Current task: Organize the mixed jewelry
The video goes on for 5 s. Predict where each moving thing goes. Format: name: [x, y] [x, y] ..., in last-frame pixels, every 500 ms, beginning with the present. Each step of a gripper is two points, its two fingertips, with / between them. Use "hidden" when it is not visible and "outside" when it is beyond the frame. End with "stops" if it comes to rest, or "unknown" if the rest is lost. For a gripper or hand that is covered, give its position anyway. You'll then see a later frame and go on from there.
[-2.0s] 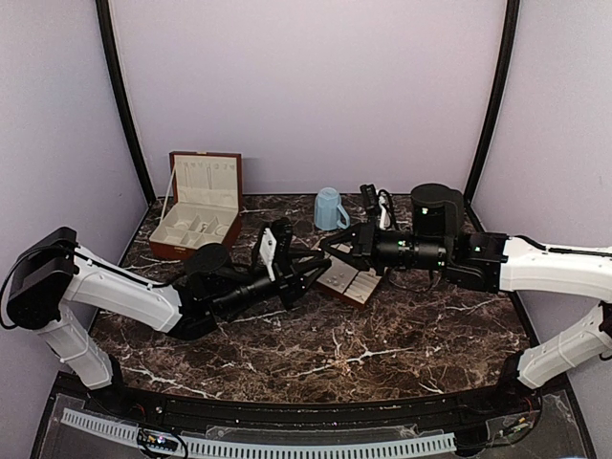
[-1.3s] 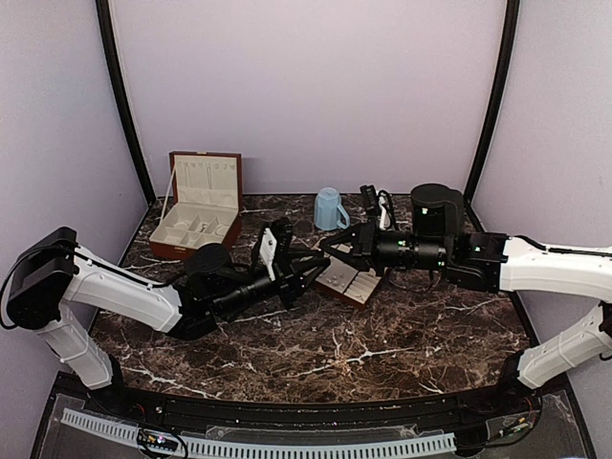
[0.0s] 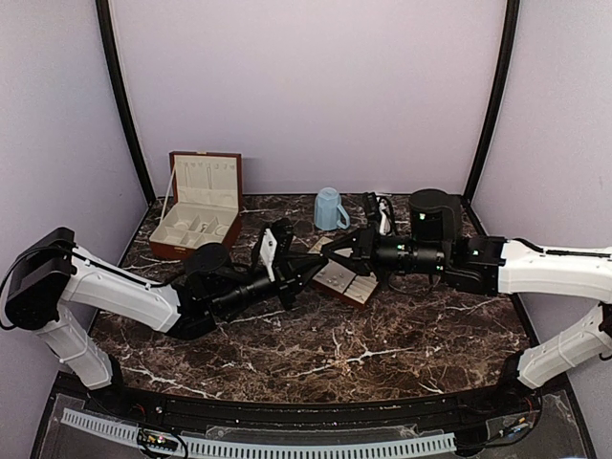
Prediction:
small stud earring: [324, 255] [319, 257] [299, 254] [272, 250] [267, 261] [276, 287] [283, 310] [282, 311] [283, 310] [283, 309] [287, 301]
robot's left gripper: [325, 257]/[326, 259] [322, 261]/[323, 262] [301, 260]/[301, 261] [257, 233]/[258, 234] [264, 258]/[264, 259] [278, 297]/[278, 297] [281, 309]/[281, 310] stops
robot's right gripper: [323, 250]/[324, 251] [321, 249]/[328, 256] [326, 242]/[338, 251] [337, 242]/[350, 246] [332, 238]/[345, 240] [299, 282]/[312, 279] [282, 299]/[292, 295] [278, 305]/[285, 301] stops

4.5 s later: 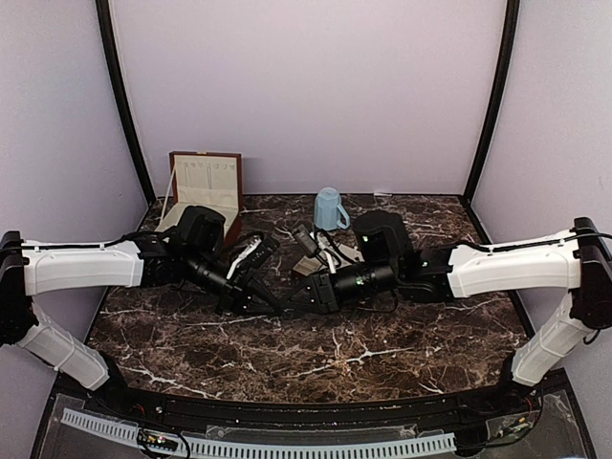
small stud earring: [283, 310] [287, 301] [291, 293] [322, 273] [337, 273] [345, 275] stops
robot's left gripper: [282, 311]/[282, 312] [282, 312]/[282, 313] [285, 302]/[279, 319] [239, 235]/[246, 251] [209, 214]/[223, 224] stops
robot's right gripper: [280, 304]/[283, 302] [281, 304]/[283, 303] [286, 296]/[289, 294] [324, 270]/[327, 269] [340, 271]/[343, 270] [346, 274]/[350, 273] stops

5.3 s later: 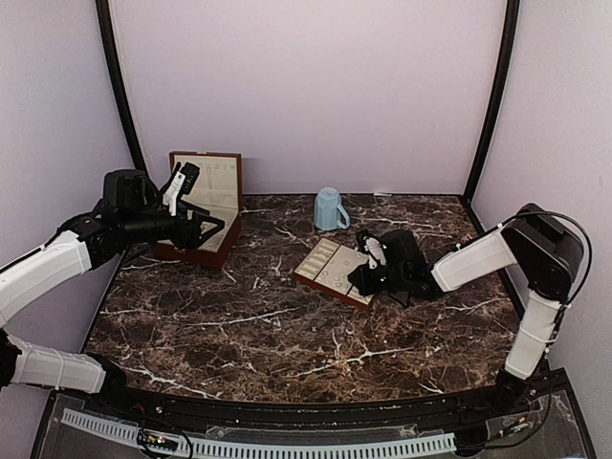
robot's left gripper: [209, 214]/[223, 224] [209, 214]/[223, 224] [209, 214]/[223, 224] [209, 214]/[223, 224] [208, 214]/[223, 224] [207, 213]/[222, 223] [207, 213]/[222, 223] [207, 213]/[222, 223] [205, 212]/[221, 222] [196, 208]/[213, 218] [194, 208]/[211, 218]
robot's right gripper: [350, 277]/[353, 276] [351, 277]/[354, 277] [349, 279]/[354, 277] [349, 280]/[360, 277] [349, 268]/[359, 265] [352, 274]/[354, 274] [351, 276]/[353, 276] [351, 276]/[352, 276] [348, 272]/[356, 270] [343, 264]/[355, 261] [322, 287]/[334, 284]

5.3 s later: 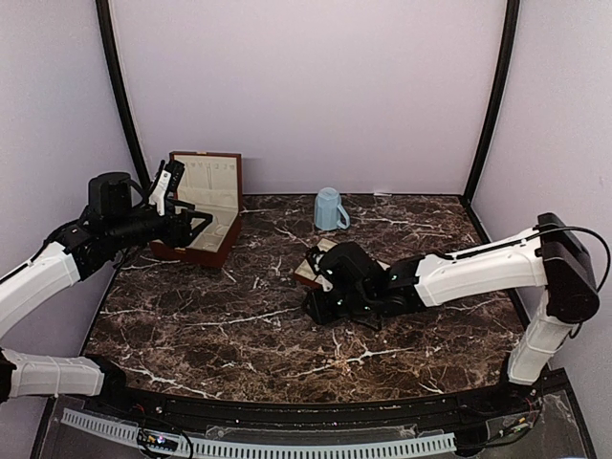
small stud earring: [314, 328] hidden hidden hidden hidden hidden hidden hidden [303, 294] [289, 287] [289, 277]
robot's left gripper: [194, 208]/[211, 218] [194, 208]/[211, 218] [194, 208]/[211, 218] [193, 208]/[211, 217] [193, 208]/[211, 217] [193, 208]/[211, 217] [193, 208]/[211, 218] [198, 209]/[217, 224] [235, 230]/[242, 261] [267, 256]/[266, 291] [280, 269]/[278, 303]
robot's right gripper: [303, 307]/[314, 303] [302, 318]/[312, 314] [307, 323]/[312, 320] [309, 325]/[313, 324] [311, 326]/[314, 325] [313, 325]/[313, 325] [312, 311]/[313, 311] [323, 300]/[323, 300] [302, 291]/[303, 291] [290, 287]/[291, 287] [293, 273]/[294, 273]

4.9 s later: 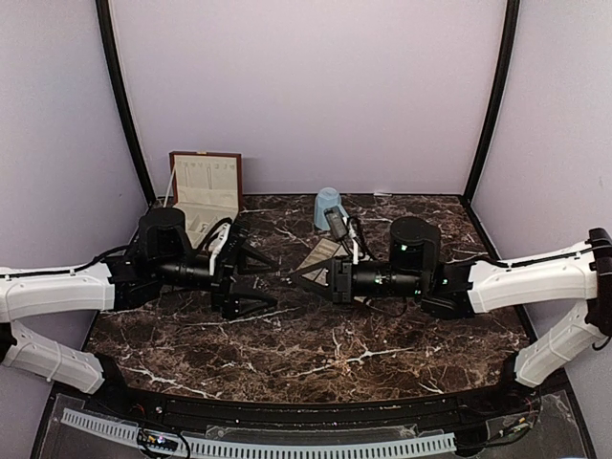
small stud earring: [289, 278] [290, 274] [287, 278] [285, 281] [284, 282] [284, 283] [284, 284] [287, 287] [292, 292] [301, 302] [306, 314]
robot's left gripper: [278, 267]/[276, 302] [281, 272]/[280, 300] [281, 276]/[281, 297] [281, 277]/[281, 295] [281, 282]/[281, 291] [282, 282]/[282, 293] [283, 286]/[283, 291] [283, 286]/[283, 289] [288, 292]/[288, 293] [299, 291]/[300, 291] [302, 322]/[302, 322]
robot's right gripper: [292, 278]/[292, 278] [294, 273]/[294, 272] [291, 275]/[291, 275] [285, 285]/[285, 285] [285, 284]/[285, 284] [285, 284]/[285, 284] [285, 282]/[286, 281] [288, 281]/[290, 280] [302, 281]/[306, 280] [313, 281]/[317, 280] [311, 301]/[314, 300]

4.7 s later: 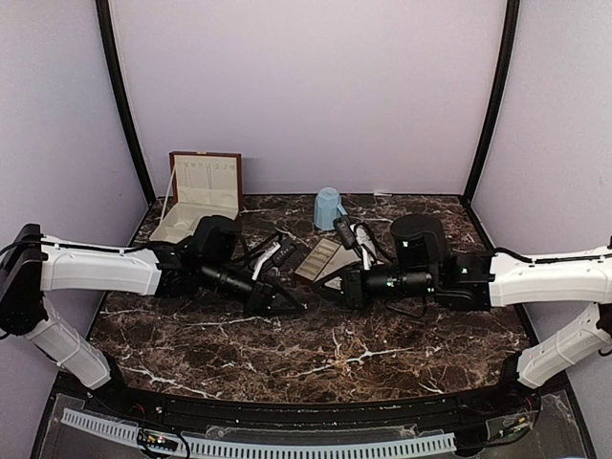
small stud earring: [306, 307] [307, 320] [307, 324] [306, 325] [306, 325] [306, 325] [305, 324] [304, 322] [303, 322] [299, 309] [298, 303]
robot's left gripper: [301, 310]/[301, 310] [302, 326]/[302, 326] [302, 326]/[302, 327] [302, 326]/[302, 327] [302, 327]/[302, 327] [302, 326]/[302, 327] [303, 324]/[303, 325] [303, 324]/[303, 324] [302, 324]/[302, 325] [295, 313]/[295, 313] [294, 301]/[294, 301]
robot's right gripper: [313, 287]/[317, 285] [306, 309]/[309, 308] [304, 319]/[306, 318] [304, 320]/[305, 320] [304, 320]/[304, 320] [305, 320]/[305, 320] [307, 319]/[310, 318] [307, 321]/[310, 320] [306, 322]/[307, 321] [312, 312]/[315, 312] [302, 307]/[306, 308]

